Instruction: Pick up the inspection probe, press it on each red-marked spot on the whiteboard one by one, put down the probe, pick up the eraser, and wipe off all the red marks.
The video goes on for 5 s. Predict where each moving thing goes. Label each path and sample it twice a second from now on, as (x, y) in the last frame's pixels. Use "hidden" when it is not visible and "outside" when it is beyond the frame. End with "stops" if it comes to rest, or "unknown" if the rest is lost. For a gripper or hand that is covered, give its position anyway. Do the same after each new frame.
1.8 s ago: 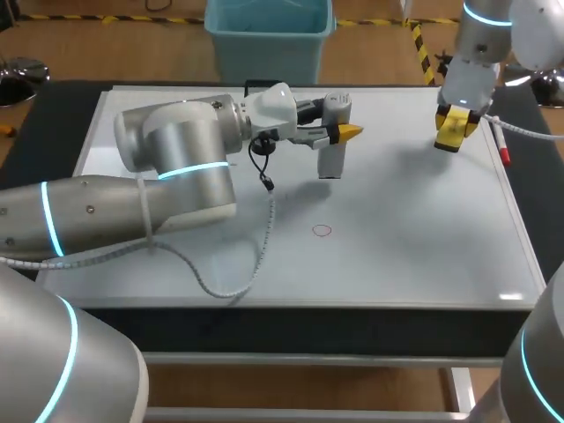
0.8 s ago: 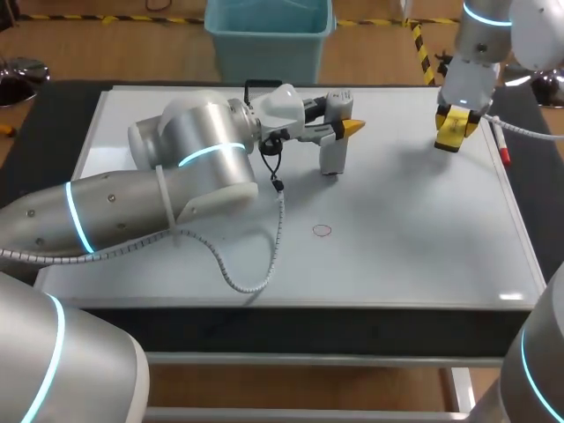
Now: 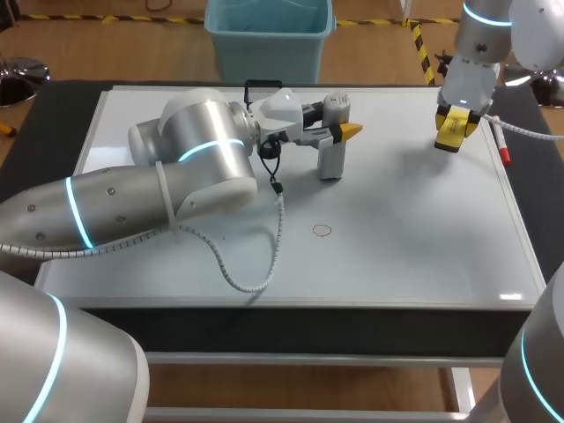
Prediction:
grey inspection probe: (334, 137) (332, 137) (315, 121) (291, 111) (243, 121) (195, 130) (158, 135) (147, 134) stops
yellow whiteboard eraser: (453, 129) (453, 129) (453, 129) (453, 129) (453, 129) (453, 129) (453, 129) (434, 134) (379, 146) (338, 156) (327, 164)
robot's left gripper: (346, 116) (345, 117) (342, 102) (304, 86) (250, 94) (200, 103) (162, 110) (156, 109) stops
robot's right gripper: (455, 129) (455, 129) (455, 129) (455, 129) (455, 129) (455, 129) (455, 129) (452, 129) (375, 147) (330, 156) (322, 163)

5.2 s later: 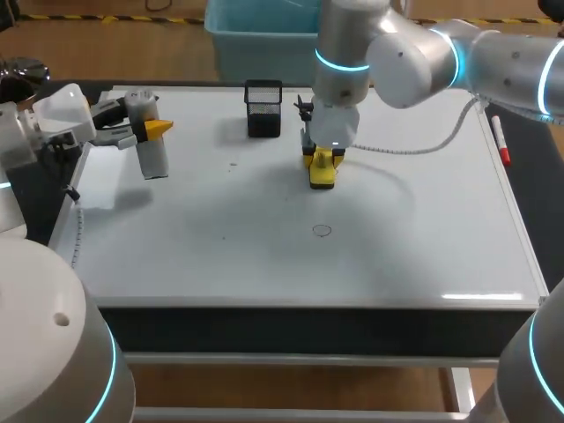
grey inspection probe: (147, 134) (147, 134) (147, 134) (147, 134) (147, 134) (147, 134) (150, 134) (167, 143) (209, 170) (259, 192) (293, 194)
yellow whiteboard eraser: (323, 167) (339, 161) (355, 156) (382, 143) (421, 128) (451, 123) stops
robot's left gripper: (156, 110) (156, 110) (156, 110) (156, 110) (156, 110) (156, 110) (156, 110) (174, 117) (220, 152) (282, 174) (328, 181)
robot's right gripper: (322, 164) (341, 161) (363, 157) (374, 137) (426, 123) (453, 121) stops

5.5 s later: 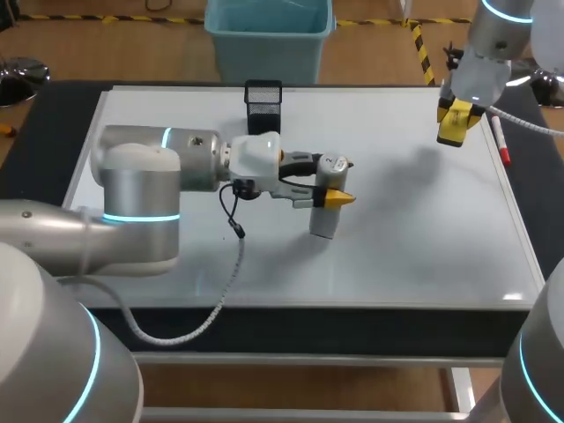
grey inspection probe: (328, 196) (329, 195) (326, 195) (324, 196) (322, 197) (322, 193) (279, 162) (212, 141) (184, 133) (166, 128) (149, 123)
robot's left gripper: (346, 179) (347, 177) (343, 176) (341, 178) (338, 178) (339, 176) (297, 141) (222, 118) (165, 107) (159, 103) (159, 102)

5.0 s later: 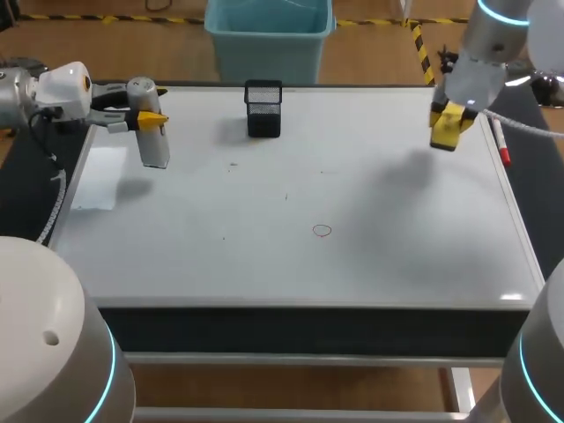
yellow whiteboard eraser: (448, 126) (397, 172) (347, 209) (326, 222) (322, 225) (319, 228) (342, 226) (357, 217) (369, 201) (376, 181) (378, 158)
robot's right gripper: (447, 127) (395, 173) (343, 210) (319, 221) (315, 223) (318, 226) (341, 223) (362, 219) (372, 193) (375, 192) (385, 162)

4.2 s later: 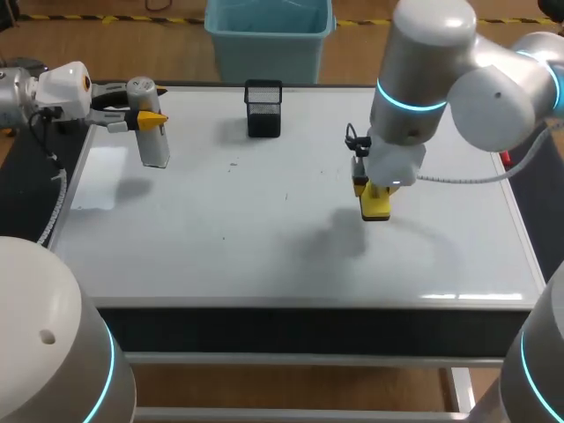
yellow whiteboard eraser: (375, 195) (377, 172) (379, 149) (380, 125) (377, 118) (375, 121) (374, 122) (374, 125) stops
robot's right gripper: (375, 192) (378, 185) (384, 150) (380, 124) (378, 117) (376, 119) (375, 121) (374, 124) (376, 123) (385, 100) (411, 76)

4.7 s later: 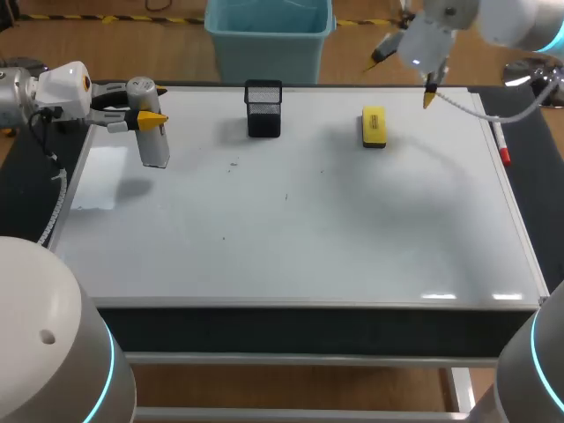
grey inspection probe: (149, 123) (150, 121) (151, 120) (152, 119) (182, 75) (222, 52) (250, 43) (263, 49) (263, 59) (263, 72) (264, 84)
robot's left gripper: (159, 102) (159, 102) (158, 102) (162, 98) (195, 52) (235, 17) (270, 23) (276, 26) (274, 35) (273, 49) (274, 63)
robot's right gripper: (395, 90) (420, 67) (431, 50) stops

